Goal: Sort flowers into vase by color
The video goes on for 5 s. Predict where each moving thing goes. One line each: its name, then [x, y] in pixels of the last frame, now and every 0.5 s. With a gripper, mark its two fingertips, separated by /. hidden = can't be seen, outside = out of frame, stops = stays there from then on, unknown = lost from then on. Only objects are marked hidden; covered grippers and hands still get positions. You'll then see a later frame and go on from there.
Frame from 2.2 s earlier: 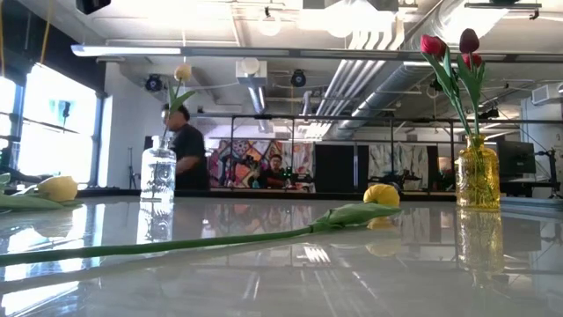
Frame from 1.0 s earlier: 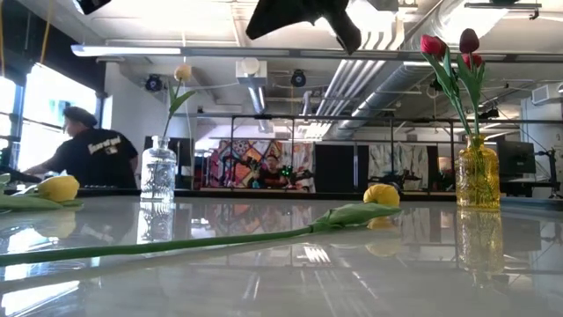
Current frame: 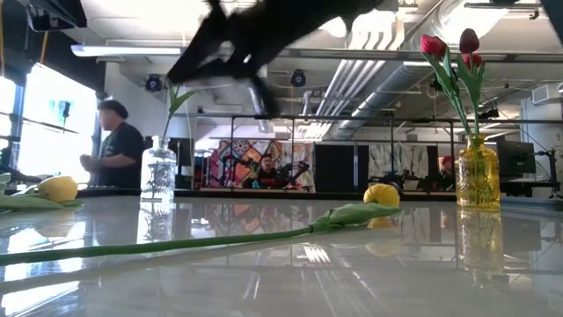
cream tulip: [4, 183] [4, 183] [4, 183] [5, 184] [7, 184] [10, 185] [12, 184] [12, 184] [53, 188] [93, 140] [129, 79]
yellow tulip: [37, 196] [37, 196] [37, 196] [38, 197] [40, 198] [42, 199] [42, 199] [42, 199] [69, 200] [75, 201] [74, 201]
robot's left gripper: [85, 27]/[85, 26] [65, 35]/[65, 34] [38, 81]/[38, 79] [9, 147]/[16, 140] outside [14, 178]/[26, 170] outside outside outside [21, 177]/[21, 177] [117, 87]/[117, 87]
robot's right gripper: [175, 73]/[176, 75] [96, 117]/[97, 118] [160, 134]/[161, 135] [261, 105]/[262, 105] [320, 90]/[320, 90] [322, 93]/[322, 93] [325, 87]/[325, 87] [290, 64]/[290, 64] outside outside outside

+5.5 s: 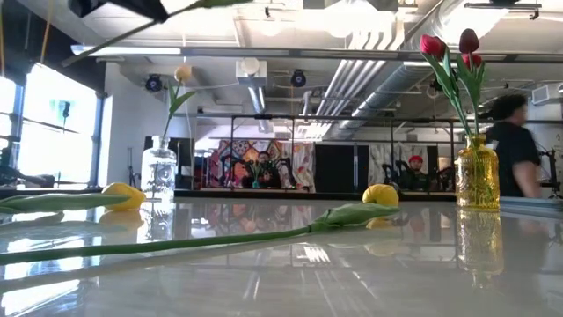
cream tulip: [165, 18] [155, 4] [155, 2] [135, 3] hidden hidden [111, 3] [121, 6] [138, 10] [155, 12] [172, 14]
robot's left gripper: [168, 19]/[168, 19] outside outside outside outside outside outside outside [147, 6]/[147, 6] outside [177, 6]/[177, 6]

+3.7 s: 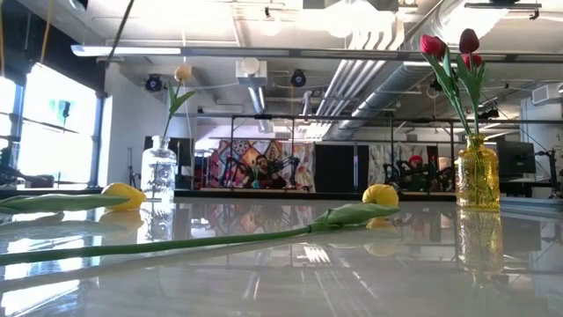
cream tulip: [128, 9] [145, 11] [162, 13] [175, 18] [177, 40] [178, 57] [176, 67] [172, 70] [167, 72] [162, 82] [159, 100]
robot's left gripper: outside [155, 10]/[155, 10] outside [178, 9]/[178, 9] [184, 38]/[184, 38] [181, 67]/[181, 67] [180, 80]/[180, 80] [171, 77]/[171, 77] [165, 79]/[165, 79] [164, 86]/[164, 86] [155, 114]/[155, 113]

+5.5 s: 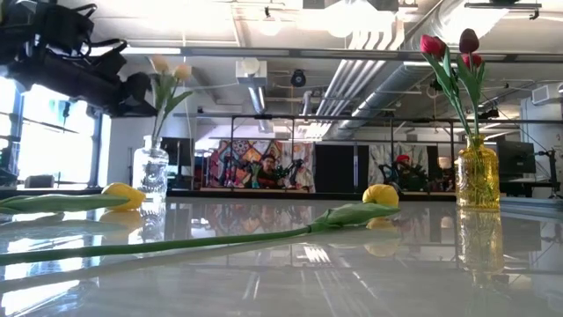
yellow tulip: [251, 231] [251, 231] [251, 231] [251, 231] [251, 231] [251, 231] [251, 231] [251, 231] [251, 231] [262, 224] [275, 216]
robot's left gripper: [155, 114]/[158, 113] [158, 108]/[169, 103] [157, 64]/[165, 59] [174, 24]/[172, 8] outside [261, 8]/outside [296, 82]/[302, 52] [310, 142]/[318, 110] [306, 193]/[322, 165] [295, 187]/[313, 169] [334, 223]/[360, 215]

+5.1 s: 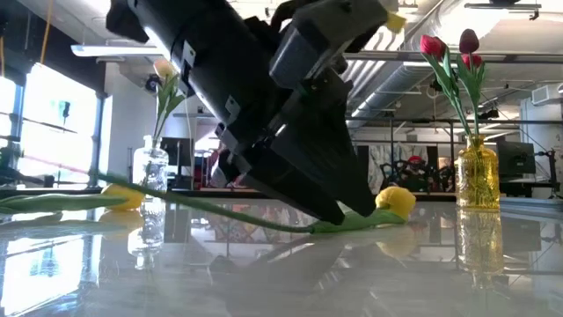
yellow tulip: [278, 215] [253, 221] [251, 225] [265, 220] [299, 179] [319, 105] [258, 80] [176, 67] [179, 45] [181, 22] [180, 16]
robot's left gripper: [328, 231]/[352, 225] [293, 218]/[306, 219] [299, 254]/[312, 256] [304, 256]/[304, 256] [342, 191]/[342, 191] [356, 79]/[356, 79] [287, 71]/[287, 71] [199, 51]/[199, 51] [132, 46]/[132, 46] [155, 33]/[155, 33] outside

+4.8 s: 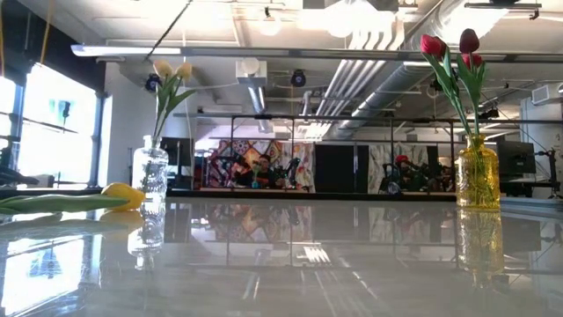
yellow tulip: [183, 9] [175, 26] [168, 43] [162, 62] [164, 84] [165, 107] [166, 118] stops
robot's left gripper: outside outside [170, 28]/[170, 28] [168, 52]/[168, 52] [177, 65]/[177, 65] [176, 76]/[178, 74] [185, 71]/[190, 66] [194, 52]/[198, 48] [191, 37]/[193, 35] [186, 47]/[186, 47] [198, 64]/[198, 64]

